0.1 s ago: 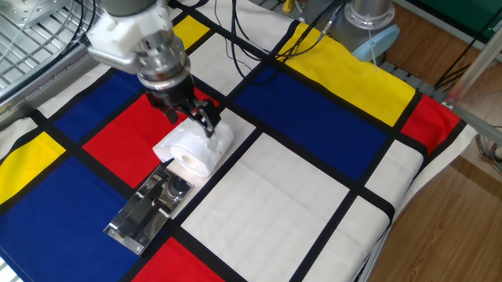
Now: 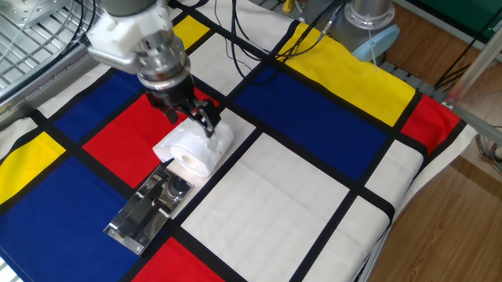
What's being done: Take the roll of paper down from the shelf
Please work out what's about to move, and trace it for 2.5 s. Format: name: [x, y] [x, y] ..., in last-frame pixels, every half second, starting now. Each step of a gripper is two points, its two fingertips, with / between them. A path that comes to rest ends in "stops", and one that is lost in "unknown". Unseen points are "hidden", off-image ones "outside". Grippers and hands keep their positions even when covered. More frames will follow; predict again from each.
black robot gripper: [174, 122]/[209, 136] [177, 121]/[200, 130] [180, 119]/[191, 124] [179, 118]/[183, 119] [172, 114]/[176, 116] [169, 112]/[173, 114]

